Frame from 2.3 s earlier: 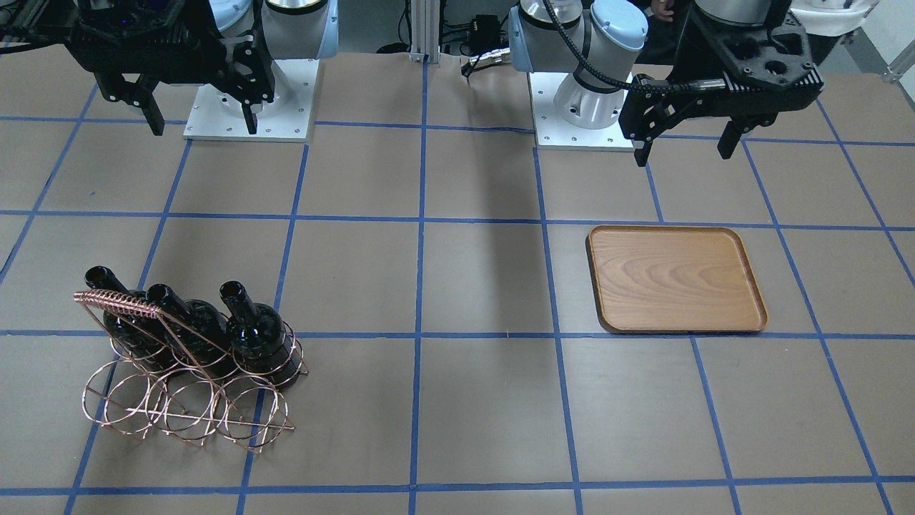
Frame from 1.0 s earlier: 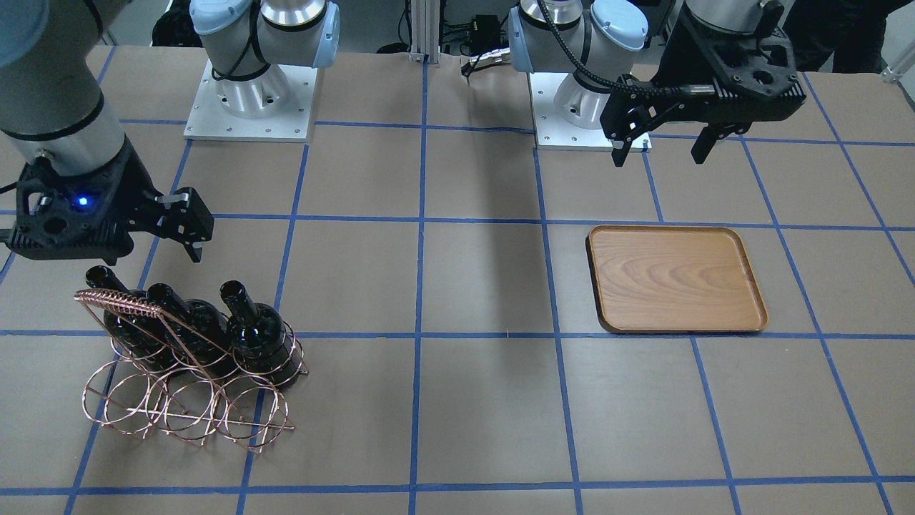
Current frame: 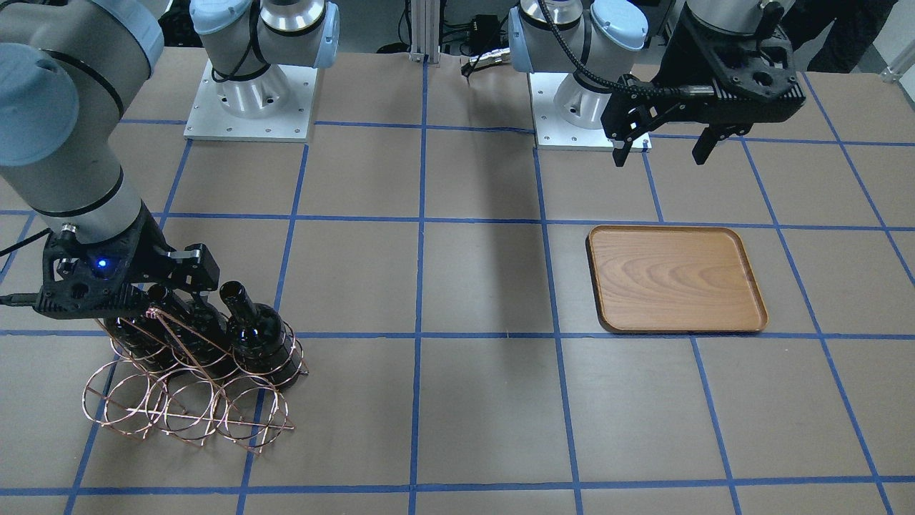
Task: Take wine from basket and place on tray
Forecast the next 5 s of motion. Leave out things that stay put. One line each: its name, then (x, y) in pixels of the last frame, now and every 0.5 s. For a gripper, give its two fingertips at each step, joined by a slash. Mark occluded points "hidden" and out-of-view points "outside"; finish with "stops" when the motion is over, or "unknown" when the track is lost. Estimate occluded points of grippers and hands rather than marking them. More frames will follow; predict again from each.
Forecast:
dark wine bottle: (196, 328) (196, 328) (196, 328) (212, 305) (248, 255) (299, 217) (406, 230) (453, 248) (482, 259) stops
robot's left gripper: (695, 154)/(621, 158) (695, 154)/(621, 158) (694, 154)/(621, 158) (694, 154)/(621, 158) (693, 156)/(620, 160) (692, 157)/(619, 160) (693, 156)/(620, 160) (691, 157)/(619, 160) (692, 156)/(619, 159) (687, 161)/(615, 164) (633, 185)/(563, 185)
robot's right gripper: (224, 284)/(162, 287) (219, 290)/(175, 292) (210, 291)/(186, 292) (196, 273)/(170, 274) (188, 198)/(160, 198) (300, 156)/(273, 153) (429, 183)/(406, 179) (494, 206)/(473, 201) (501, 211)/(480, 206) (482, 213)/(419, 202) (301, 197)/(224, 199)

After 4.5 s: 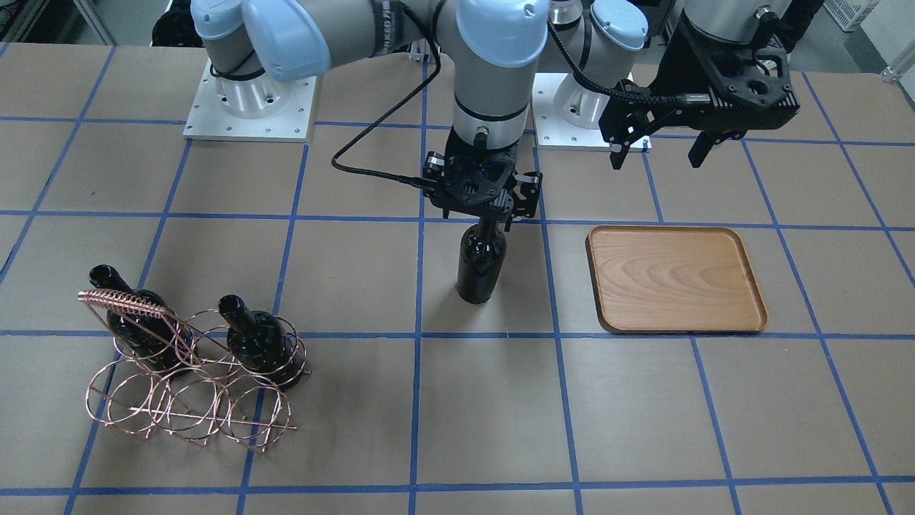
dark wine bottle: (482, 259) (482, 259) (482, 259) (482, 259) (489, 259) (497, 259) (590, 256) (661, 244) (708, 232) stops
robot's left gripper: (686, 161)/(614, 165) (629, 187)/(559, 186) (547, 195)/(484, 193) (534, 201)/(478, 200) (520, 206)/(488, 205) (521, 205)/(500, 204) (622, 203)/(599, 200) (742, 186)/(719, 183) (761, 178)/(740, 175) (761, 180)/(739, 177) (767, 183)/(736, 179)
robot's right gripper: (476, 212)/(412, 202) (294, 195)/(216, 197) (254, 165)/(175, 172) stops

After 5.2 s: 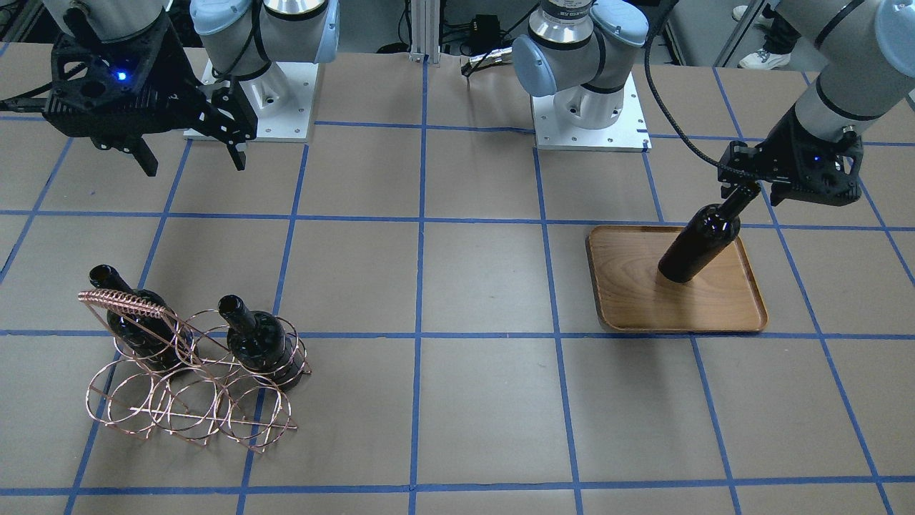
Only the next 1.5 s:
robot's left gripper: (778, 183)/(733, 177) (807, 177)/(746, 173) (748, 179)/(673, 185) (692, 186)/(618, 192)

